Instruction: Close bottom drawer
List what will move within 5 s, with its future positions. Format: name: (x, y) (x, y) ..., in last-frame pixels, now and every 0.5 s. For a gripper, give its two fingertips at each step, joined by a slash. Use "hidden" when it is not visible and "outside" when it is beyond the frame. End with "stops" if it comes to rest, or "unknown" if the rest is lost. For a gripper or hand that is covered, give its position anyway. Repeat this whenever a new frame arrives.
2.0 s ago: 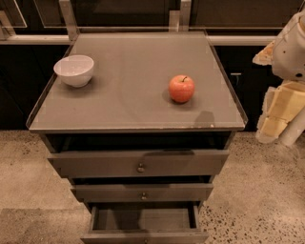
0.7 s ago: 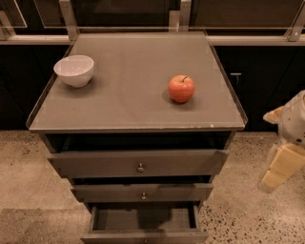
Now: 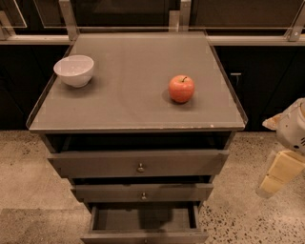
robot gripper with yellow fingers: (263, 124)/(262, 195) (256, 143)/(249, 208) (249, 162)/(237, 221) (245, 179)/(228, 231) (248, 192)/(225, 235) (239, 202)/(220, 233) (231, 209)/(221, 225) (223, 220)/(218, 231) (215, 232)/(214, 236) (205, 242)/(203, 242) (200, 242)/(199, 242)

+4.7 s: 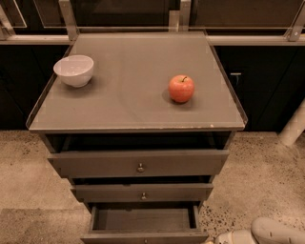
robot gripper with yellow fingers: (202, 242)/(201, 242) (200, 242)/(199, 242) (197, 239)/(196, 242) (193, 236)/(193, 240) (191, 237)/(191, 242) (189, 238)/(188, 242) (187, 238)/(186, 242) (186, 237)/(185, 241) stops

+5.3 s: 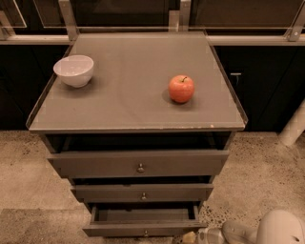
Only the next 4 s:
grey drawer with metal knob: (145, 219) (145, 217) (145, 213) (145, 211) stops
robot gripper with yellow fingers: (184, 235)/(183, 239) (180, 229)/(179, 233) (176, 222)/(175, 225) (175, 219)/(174, 222) (171, 215)/(170, 219) (168, 213)/(167, 217) (173, 216)/(172, 220) (189, 227)/(188, 230) (197, 230)/(195, 234)

